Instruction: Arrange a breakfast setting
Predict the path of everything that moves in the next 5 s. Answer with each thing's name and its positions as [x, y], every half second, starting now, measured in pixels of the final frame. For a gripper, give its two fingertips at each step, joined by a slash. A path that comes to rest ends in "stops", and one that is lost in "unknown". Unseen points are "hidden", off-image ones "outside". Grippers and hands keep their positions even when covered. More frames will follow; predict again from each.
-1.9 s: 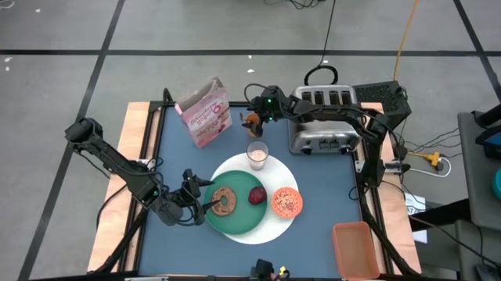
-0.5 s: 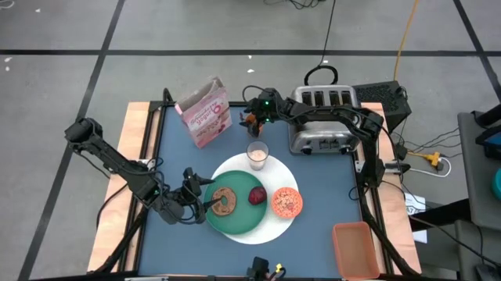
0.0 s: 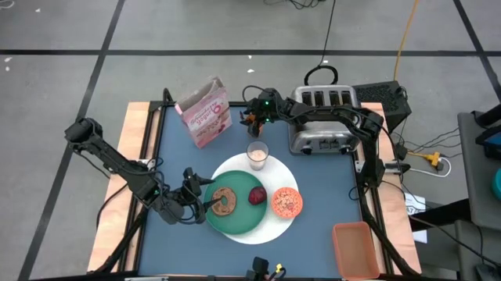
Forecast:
robot's right gripper: [240, 121]/[243, 113] [240, 120]/[243, 114] [240, 118]/[242, 114] [241, 117]/[242, 114] [242, 116]/[242, 114] [242, 117]/[243, 115] [243, 118]/[246, 112] [243, 121]/[248, 112] [246, 114]/[252, 105] [245, 116]/[250, 107] [242, 117]/[247, 108]

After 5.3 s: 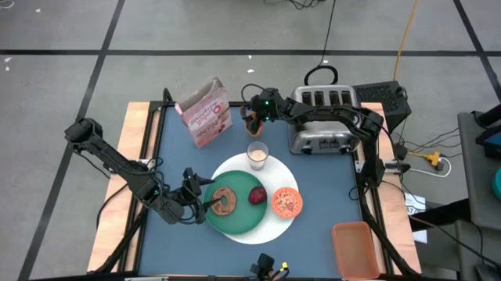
metal spoon: [248, 121] [248, 121] [250, 120] [251, 119] [251, 118] [254, 113] [266, 105] [295, 123] [308, 146] [308, 171] [309, 187]
robot's left gripper: [215, 182]/[221, 199] [215, 182]/[221, 199] [215, 182]/[221, 199] [215, 182]/[221, 199] [215, 182]/[221, 199] [215, 182]/[221, 199] [215, 182]/[221, 199] [215, 172]/[222, 189] [201, 150]/[207, 167] [197, 146]/[201, 163] [199, 145]/[202, 161]
robot's right gripper: [242, 117]/[247, 108] [242, 117]/[247, 109] [243, 115]/[245, 111] [244, 113]/[244, 113] [244, 113]/[244, 113] [245, 107]/[245, 107] [256, 99]/[256, 99] [284, 117]/[284, 117] [301, 138]/[301, 138] [303, 164]/[303, 164] [304, 181]/[304, 181]

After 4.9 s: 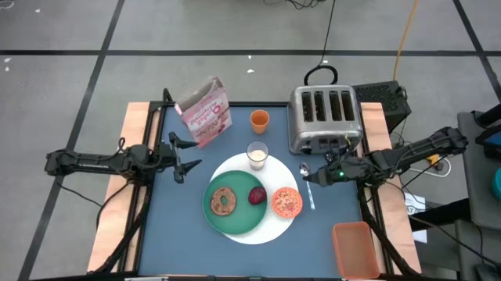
metal spoon: [308, 186] [311, 193] [313, 195] stops
robot's right gripper: [303, 178]/[303, 178] [306, 185]/[306, 185] [308, 187]/[308, 187] [310, 188]/[310, 188] [310, 188]/[310, 189] [309, 188]/[311, 189] [309, 191]/[313, 192] [309, 194]/[312, 195] [320, 177]/[316, 177] [326, 174]/[324, 165] [316, 166]/[317, 158]

